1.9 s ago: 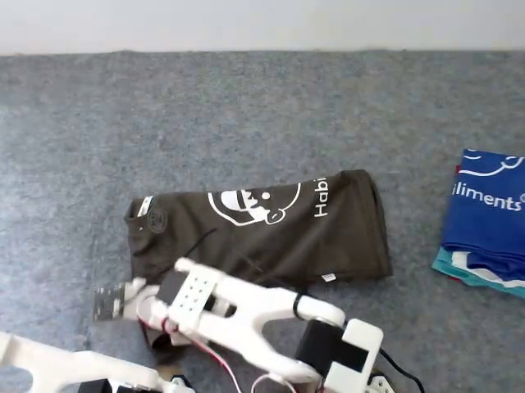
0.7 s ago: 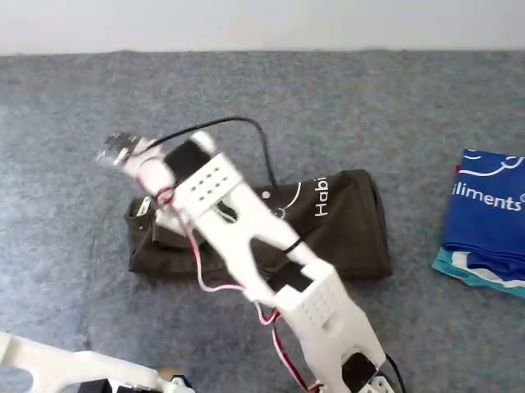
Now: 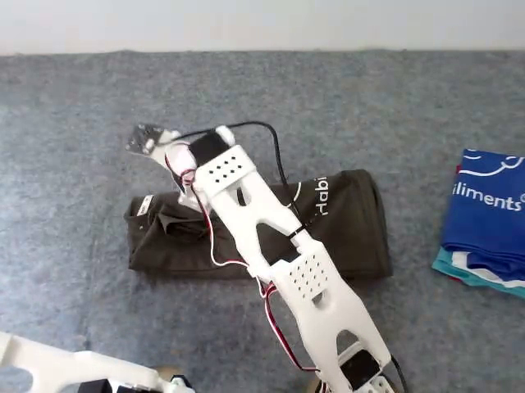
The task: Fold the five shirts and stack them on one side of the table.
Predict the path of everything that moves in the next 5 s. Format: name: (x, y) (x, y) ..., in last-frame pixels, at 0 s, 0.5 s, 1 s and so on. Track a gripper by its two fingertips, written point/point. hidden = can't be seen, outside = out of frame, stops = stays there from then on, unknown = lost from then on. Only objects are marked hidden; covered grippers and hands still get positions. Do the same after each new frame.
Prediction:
right gripper: (207, 218)/(213, 210) (170, 223)/(179, 211) (173, 219)/(182, 207) (199, 218)/(207, 206) (221, 217)/(228, 205) (199, 207)/(208, 197) (212, 221)/(220, 211) (210, 222)/(218, 211) (272, 194)/(284, 183) (343, 188)/(363, 176) (362, 201)/(378, 191)

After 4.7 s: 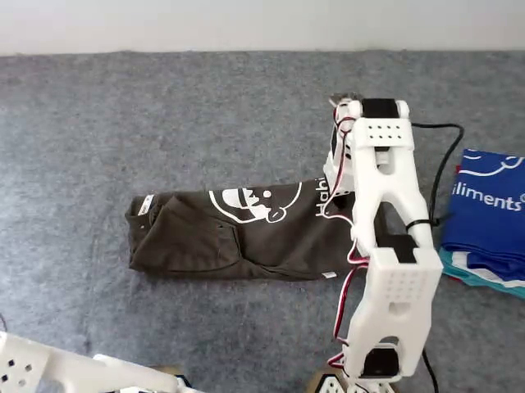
dark brown printed T-shirt: (261, 230) (277, 230) (292, 229) (283, 230) (258, 232) (248, 233) (243, 234) (237, 234) (237, 234) (237, 234) (233, 239)
right gripper: (347, 199)/(367, 187) (372, 203)/(386, 194) (397, 206)/(404, 200) (358, 208)/(362, 203) (276, 208)/(281, 203) (271, 209)/(276, 204) (285, 211)/(291, 204) (299, 212)/(305, 205) (229, 251)/(235, 244) (248, 195)/(253, 188) (223, 229)/(229, 222)

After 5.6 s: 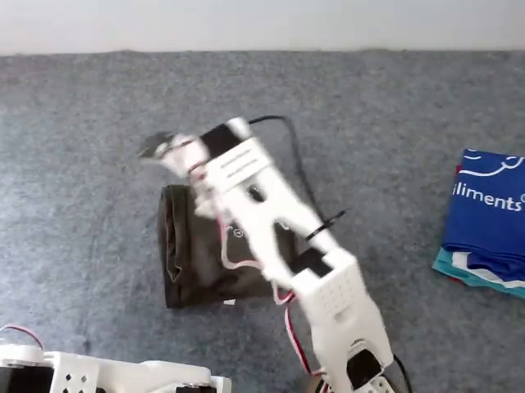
right gripper: (221, 220)/(227, 214) (299, 206)/(304, 200) (227, 214)/(233, 207) (191, 276)/(196, 269) (195, 248)/(200, 242) (204, 227)/(210, 221) (213, 206)/(219, 200) (179, 201)/(185, 196) (197, 193)/(204, 187) (230, 187)/(239, 181) (246, 203)/(254, 197)

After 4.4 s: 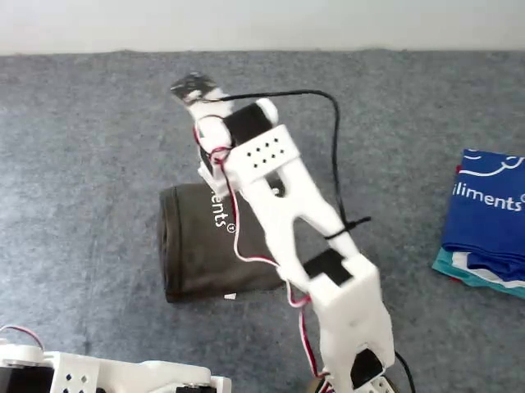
dark brown printed T-shirt: (227, 240) (233, 240) (239, 240) (244, 240) (307, 224) (323, 210) (326, 202) (326, 202) (326, 202) (329, 198) (342, 195)
right gripper: (227, 184)/(235, 178) (243, 200)/(251, 194) (258, 215)/(267, 210) (274, 231)/(282, 226) (335, 205)/(342, 200) (344, 187)/(351, 181) (336, 174)/(347, 169) (324, 171)/(344, 170) (318, 180)/(343, 185) (325, 187)/(342, 192) (352, 183)/(359, 185)

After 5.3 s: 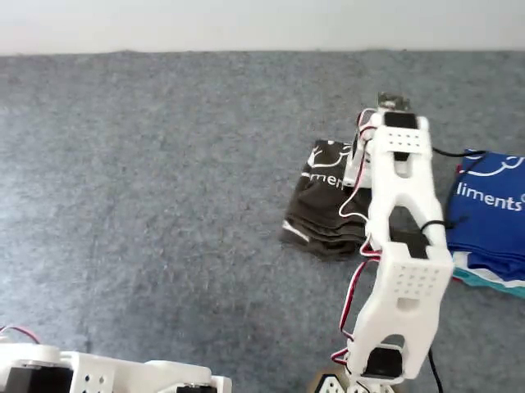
dark brown printed T-shirt: (354, 201) (417, 181) (482, 179) (489, 193) (490, 200) (492, 204) (495, 208) stops
left gripper: outside outside outside outside outside outside outside outside (8, 289)/(33, 272) (74, 252)/(97, 244) (115, 253)/(139, 251)
right gripper: (367, 187)/(375, 188) (418, 168)/(426, 168) (493, 172)/(501, 172) (518, 189)/(523, 191) outside outside outside outside (479, 205)/(500, 205) (431, 235)/(451, 240) (385, 263)/(405, 269)

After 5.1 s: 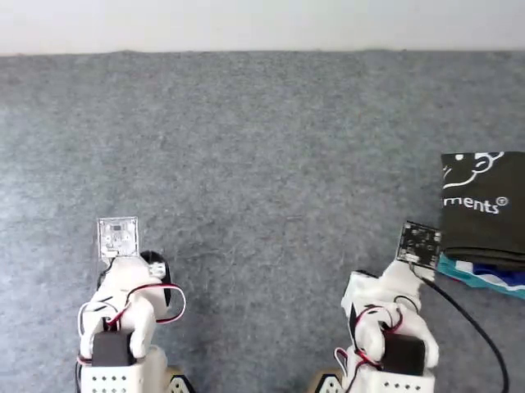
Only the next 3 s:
right gripper: (377, 269)/(397, 274) (368, 275)/(389, 278) stops

